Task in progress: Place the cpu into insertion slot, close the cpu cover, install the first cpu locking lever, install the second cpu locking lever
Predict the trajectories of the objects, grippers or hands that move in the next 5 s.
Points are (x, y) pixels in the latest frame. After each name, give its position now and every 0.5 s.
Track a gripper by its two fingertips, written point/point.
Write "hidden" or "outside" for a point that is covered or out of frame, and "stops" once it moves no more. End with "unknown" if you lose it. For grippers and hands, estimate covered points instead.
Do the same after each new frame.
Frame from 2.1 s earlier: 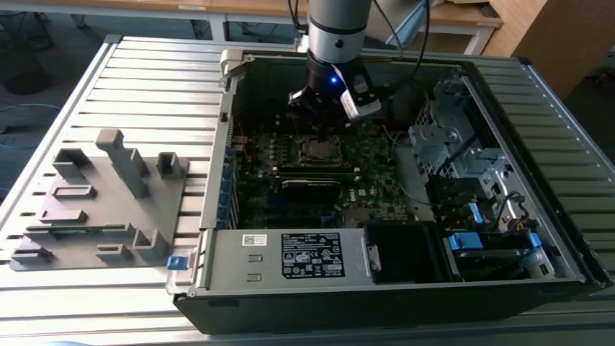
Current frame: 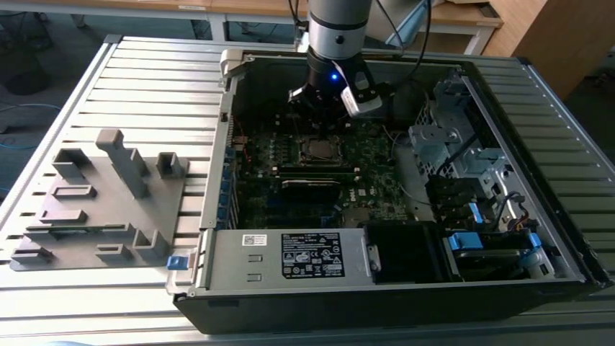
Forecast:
gripper: (326, 138)/(326, 138) (326, 137)/(326, 137) (326, 136)/(326, 136) (326, 136)/(326, 136) (326, 136)/(326, 136) (326, 135)/(326, 135) (325, 133)/(325, 133) (321, 133)/(321, 133) (314, 134)/(313, 134) (308, 134)/(308, 134) (303, 135)/(303, 135)

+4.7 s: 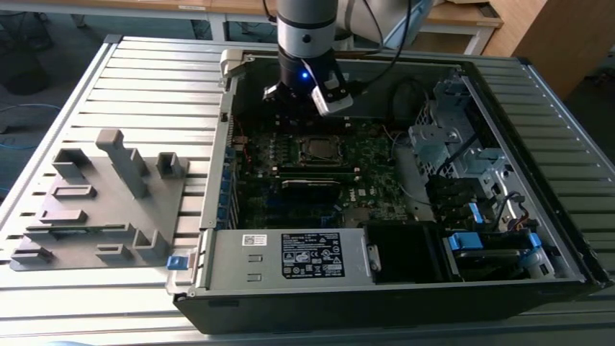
gripper: (306, 135)/(306, 135) (303, 135)/(303, 135) (303, 134)/(303, 134) (303, 134)/(303, 134) (299, 134)/(298, 134) (297, 131)/(296, 131) (294, 129)/(294, 129) (293, 124)/(293, 124) (291, 124)/(291, 124) (289, 122)/(289, 122) (289, 119)/(289, 119)

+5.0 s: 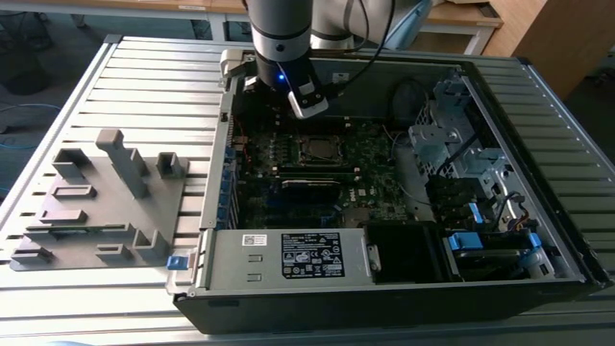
metal cpu locking lever: (289, 124) (292, 123) (295, 122) (298, 121) (306, 124) (316, 127) stops
gripper: (289, 119)/(289, 119) (290, 119)/(290, 119) (295, 119)/(294, 119) (300, 120)/(299, 120) (304, 120)/(304, 120) (307, 120)/(307, 120) (307, 121)/(307, 121) (307, 124)/(307, 124) (309, 125)/(309, 125) (313, 127)/(313, 127) (313, 128)/(313, 128)

